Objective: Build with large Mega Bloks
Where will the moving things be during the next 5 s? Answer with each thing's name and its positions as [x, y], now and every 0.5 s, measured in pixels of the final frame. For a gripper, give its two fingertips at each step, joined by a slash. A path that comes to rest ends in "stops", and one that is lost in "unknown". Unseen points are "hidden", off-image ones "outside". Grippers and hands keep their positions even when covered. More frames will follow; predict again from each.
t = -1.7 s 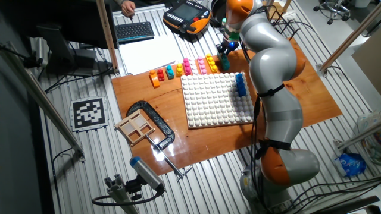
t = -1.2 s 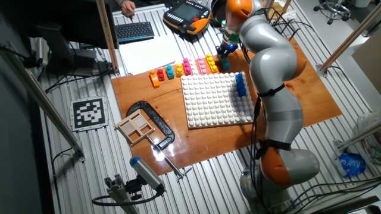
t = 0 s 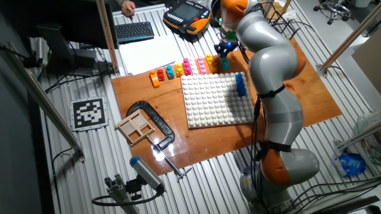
long teal block: [224, 59] [224, 60] [224, 60] [225, 60] [229, 61] [231, 67] [232, 72] [232, 77] [232, 78] [232, 78] [233, 81]
gripper: [221, 56]/[225, 55] [221, 57]/[225, 56] [221, 57]/[225, 56] [221, 57]/[225, 56] [227, 56]/[231, 56] [231, 60]/[235, 59] [230, 68]/[235, 68] [229, 73]/[234, 73] [229, 74]/[234, 74] [229, 74]/[234, 74] [230, 78]/[235, 78]

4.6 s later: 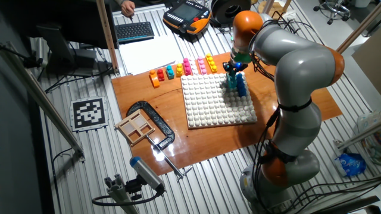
long teal block: [232, 78] [233, 82] [232, 84] stops
gripper: [229, 74]/[234, 74] [230, 79]/[234, 79] [230, 80]/[234, 80] [229, 81]/[234, 81] [228, 83]/[233, 83] [228, 83]/[232, 83] [227, 83]/[231, 83] [227, 83]/[231, 84] [226, 83]/[232, 83] [228, 80]/[236, 80] [230, 75]/[238, 75]

